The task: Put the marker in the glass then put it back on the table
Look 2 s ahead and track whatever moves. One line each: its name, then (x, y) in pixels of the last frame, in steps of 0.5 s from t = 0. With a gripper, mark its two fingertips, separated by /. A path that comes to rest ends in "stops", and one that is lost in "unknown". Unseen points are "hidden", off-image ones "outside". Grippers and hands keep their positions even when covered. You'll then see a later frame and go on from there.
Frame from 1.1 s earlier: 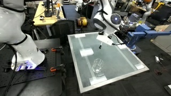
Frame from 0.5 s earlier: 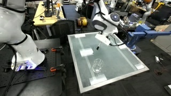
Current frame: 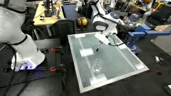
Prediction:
white marker with black cap: (99, 47) (97, 47) (95, 47) (92, 46) (93, 47)
gripper: (102, 43)/(100, 42) (104, 44)/(99, 41) (108, 44)/(101, 40) (108, 42)/(102, 38) (108, 40)/(101, 37)

